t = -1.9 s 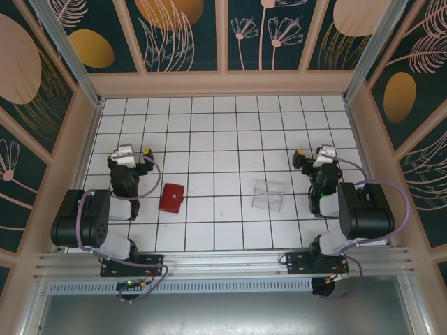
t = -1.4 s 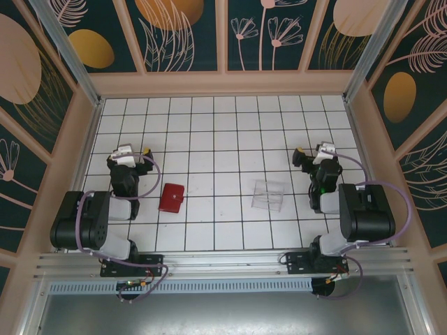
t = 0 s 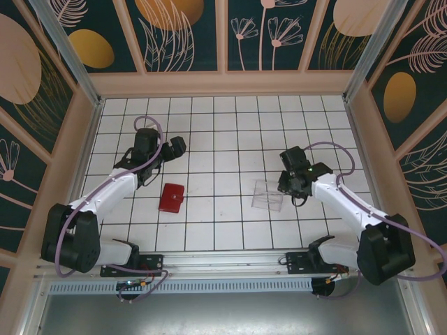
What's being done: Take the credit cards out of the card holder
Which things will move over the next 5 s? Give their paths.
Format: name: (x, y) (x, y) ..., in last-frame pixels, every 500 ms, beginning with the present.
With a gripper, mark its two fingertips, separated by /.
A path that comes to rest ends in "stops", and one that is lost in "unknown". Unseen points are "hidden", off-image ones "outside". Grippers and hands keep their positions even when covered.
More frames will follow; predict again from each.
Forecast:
red card holder: (172, 198) (172, 198) (172, 198) (176, 198) (184, 196) (191, 195) (194, 195) (192, 196) (193, 200) (193, 202) (193, 204)
clear plastic tray: (268, 195) (269, 195) (261, 189) (250, 182) (241, 176) (231, 169) (227, 167) stops
robot's left gripper: (161, 150)/(180, 143) (161, 151)/(181, 144) (159, 153)/(179, 145) (156, 178)/(176, 170) (162, 198)/(179, 190) (182, 202)/(193, 198) (177, 194)/(191, 187) (177, 183)/(194, 178) (180, 187)/(194, 185) (182, 189)/(197, 186) (162, 199)/(175, 192)
robot's right gripper: (284, 187)/(291, 190) (282, 187)/(287, 189) (280, 187)/(281, 187) (249, 164)/(251, 164) (237, 158)/(244, 158) (241, 154)/(251, 154) (225, 174)/(234, 172) (220, 178)/(228, 175) (223, 176)/(231, 173) (220, 189)/(226, 183) (196, 199)/(202, 194)

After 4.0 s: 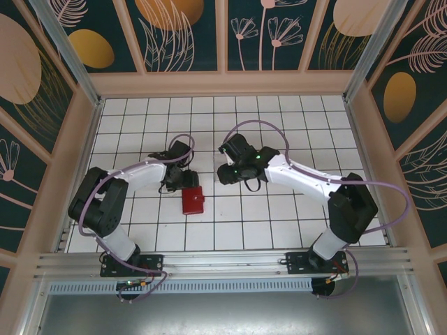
red card holder: (193, 200) (193, 202) (193, 204) (193, 207) (193, 207) (193, 207) (201, 209) stops
robot's left gripper: (179, 187)/(194, 185) (182, 189)/(198, 186) (162, 199)/(175, 192) (160, 197)/(173, 189) (161, 197)/(173, 189) (161, 197)/(173, 189) (181, 199)/(187, 196) (193, 207)/(198, 204) (192, 207)/(197, 205) (187, 207)/(193, 204) (180, 206)/(187, 204)
robot's right gripper: (223, 176)/(231, 173) (220, 188)/(227, 183) (197, 199)/(202, 193) (194, 206)/(199, 200) (194, 208)/(199, 201) (195, 209)/(199, 203) (203, 209)/(205, 205) (207, 209)/(208, 207) (210, 206)/(213, 199) (208, 197)/(219, 192) (209, 206)/(221, 206)

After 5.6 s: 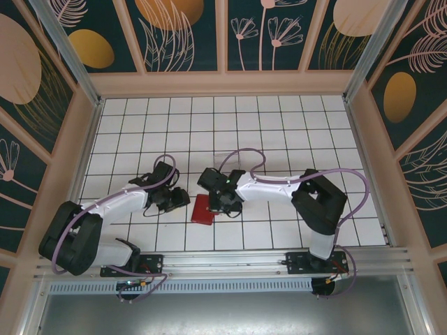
red card holder: (204, 210) (205, 207) (205, 206) (208, 203) (210, 201) (213, 200) (217, 202) (222, 204) (227, 204) stops
robot's left gripper: (179, 205)/(187, 202) (194, 197)/(205, 194) (194, 200)/(206, 198) (189, 198)/(200, 196) (188, 202)/(196, 201) (189, 207)/(196, 205) (188, 197)/(196, 196) (197, 195)/(204, 194) (202, 196)/(209, 195) (206, 197)/(213, 196) (206, 199)/(213, 198)
robot's right gripper: (220, 209)/(221, 209) (217, 200)/(218, 200) (216, 197)/(217, 197) (225, 199)/(225, 199) (226, 192)/(227, 193) (220, 188)/(220, 188) (214, 192)/(215, 192) (238, 199)/(239, 199) (257, 204)/(258, 204) (251, 190)/(258, 191) (235, 198)/(241, 199)

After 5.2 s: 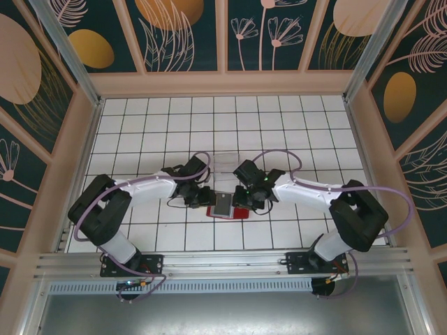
robot's left gripper: (207, 205)/(214, 204) (212, 212)/(218, 212) (214, 204)/(220, 203) (214, 195)/(221, 194) (219, 202)/(225, 201) (217, 204)/(223, 204) stops

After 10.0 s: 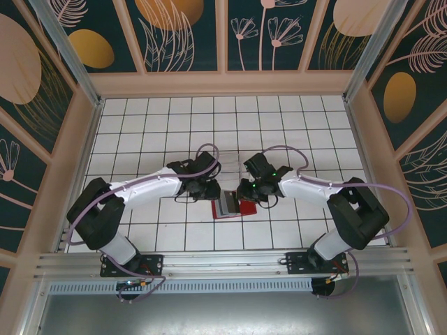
black credit card: (233, 202) (232, 202) (232, 202) (232, 202) (231, 202) (231, 202) (231, 203) (231, 203) (233, 203) (239, 201) (245, 187)
robot's right gripper: (240, 196)/(244, 197) (240, 197)/(246, 198) (238, 197)/(244, 199) (237, 200)/(242, 202) (235, 200)/(240, 202) (233, 200)/(238, 202) (233, 201)/(238, 203) (235, 202)/(237, 203) (238, 202)/(239, 202) (244, 200)/(245, 200) (250, 191)/(251, 191)

